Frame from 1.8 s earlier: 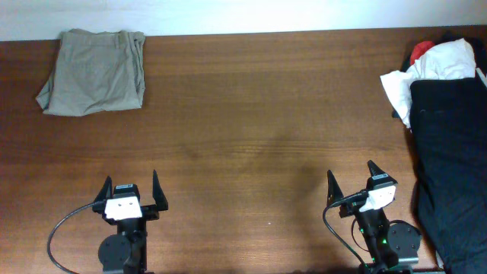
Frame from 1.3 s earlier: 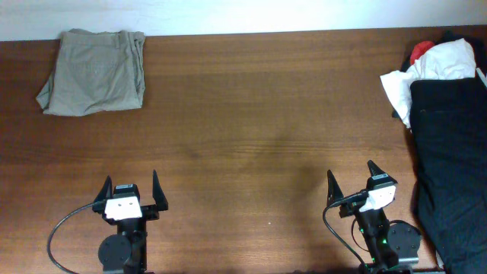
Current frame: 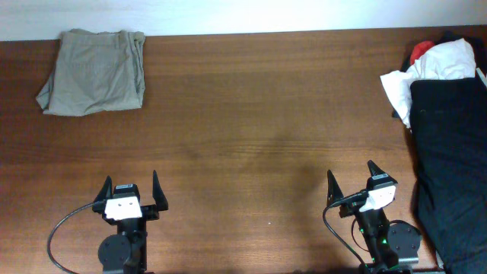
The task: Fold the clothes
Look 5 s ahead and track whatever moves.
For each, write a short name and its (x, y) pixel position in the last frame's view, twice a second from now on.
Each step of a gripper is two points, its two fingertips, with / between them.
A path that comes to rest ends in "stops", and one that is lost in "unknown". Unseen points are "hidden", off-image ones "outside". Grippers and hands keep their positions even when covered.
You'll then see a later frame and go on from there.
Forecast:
black shorts: (455, 175) (455, 175) (455, 175) (455, 175) (455, 175) (452, 171) (394, 154) (285, 139) (251, 151) stops
robot's left gripper: (111, 177)/(153, 172) (111, 177)/(153, 172) (111, 177)/(153, 172) (111, 177)/(153, 172) (111, 177)/(153, 172) (111, 177)/(153, 172) (111, 177)/(153, 172) (111, 177)/(153, 172) (111, 177)/(153, 172) (126, 169)/(169, 173) (161, 123)/(194, 134)
robot's right gripper: (330, 171)/(368, 162) (330, 171)/(368, 161) (308, 200)/(338, 164) (386, 52)/(426, 53) (405, 98)/(438, 101) (423, 101)/(423, 101) (347, 62)/(348, 62) (181, 144)/(181, 144) (270, 113)/(298, 115) (320, 154)/(329, 156) (311, 164)/(328, 168)

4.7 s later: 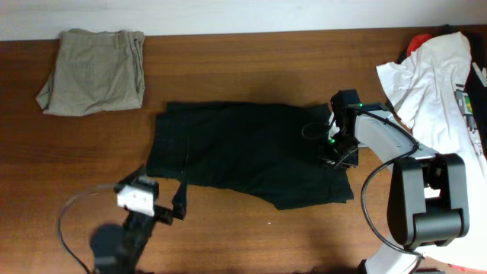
black shorts: (253, 151) (253, 151) (255, 152) (258, 154) (259, 155) (261, 155) (236, 150) (232, 147) (248, 149) (255, 151) (257, 151)
robot's left gripper: (146, 165)/(185, 177) (159, 136)/(191, 137) (176, 160)/(179, 160) (130, 175)/(130, 175) (141, 152)/(170, 139) (163, 161)/(189, 151) (138, 150)/(138, 150) (175, 116)/(175, 116) (232, 118)/(233, 118) (250, 124)/(254, 124) (245, 121)/(281, 127)
robot's right gripper: (318, 165)/(328, 167) (311, 163)/(326, 167) (314, 174)/(314, 174) (333, 175)/(334, 175) (316, 136)/(351, 146) (316, 136)/(351, 145) (316, 136)/(351, 145) (298, 154)/(315, 158) (302, 158)/(305, 159) (301, 158)/(304, 159) (331, 132)/(338, 135)

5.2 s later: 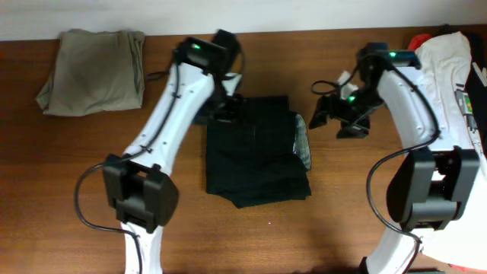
black shorts: (258, 151) (258, 151) (259, 150) (266, 148) (271, 151) (275, 155) (282, 160) (286, 161) stops
robot's left gripper: (210, 124)/(247, 127) (191, 155)/(226, 158) (180, 156)/(214, 157) (180, 154)/(215, 155) (181, 154)/(215, 154) (181, 154)/(215, 154) (181, 154)/(215, 154) (180, 154)/(215, 154) (180, 154)/(215, 154) (182, 150)/(216, 150) (195, 145)/(228, 143)
robot's right gripper: (309, 127)/(335, 136) (265, 97)/(289, 98) (276, 106)/(278, 107) (312, 122)/(316, 122) (293, 144)/(324, 142) (292, 182)/(306, 180) (325, 185)/(331, 184) (317, 122)/(335, 124) (317, 123)/(336, 124) (331, 95)/(371, 102) (361, 122)/(408, 130)

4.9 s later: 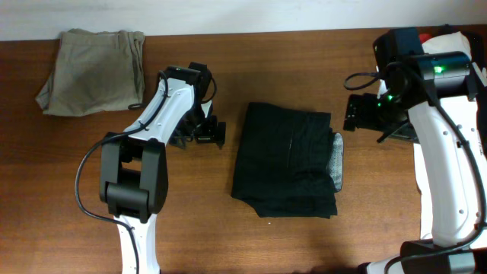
black shorts: (286, 161) (286, 161) (286, 161) (263, 147) (180, 84) (135, 56) (117, 56) (106, 59) (101, 63) (100, 67) (99, 71)
robot's left gripper: (189, 148)/(222, 147) (220, 145)/(248, 144) (248, 156)/(272, 159) (229, 141)/(229, 141) (139, 71)/(139, 71) (115, 43)/(115, 43) (81, 39)/(81, 39) (71, 42)/(71, 42) (34, 53)/(67, 50) (83, 87)/(85, 87) (88, 64)/(91, 63)
robot's right gripper: (353, 125)/(399, 134) (381, 104)/(426, 119) (395, 104)/(439, 122) stops

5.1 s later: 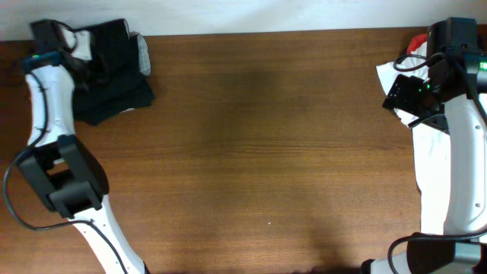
robot's left gripper: (106, 73)/(110, 72) (136, 92)/(140, 91) (90, 62)/(131, 56) (94, 78)/(134, 70) (94, 78)/(134, 70) (94, 78)/(134, 71) (94, 78)/(134, 70) (94, 78)/(134, 70) (94, 78)/(134, 70) (100, 104)/(142, 96) (126, 153)/(170, 159)
robot's right gripper: (395, 104)/(439, 122) (395, 104)/(439, 122) (395, 104)/(439, 122) (408, 103)/(454, 125) (442, 172)/outside (361, 170)/(395, 180) (347, 173)/(385, 176) (344, 165)/(383, 164) stops

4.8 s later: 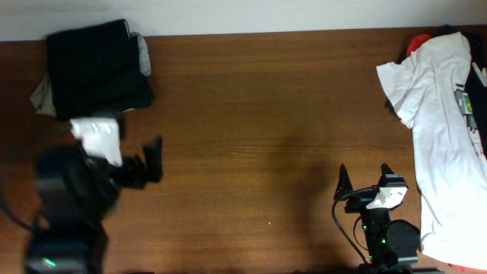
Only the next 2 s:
robot's left gripper: (112, 131)/(159, 134) (128, 163)/(171, 169) (128, 173)/(169, 174) stops

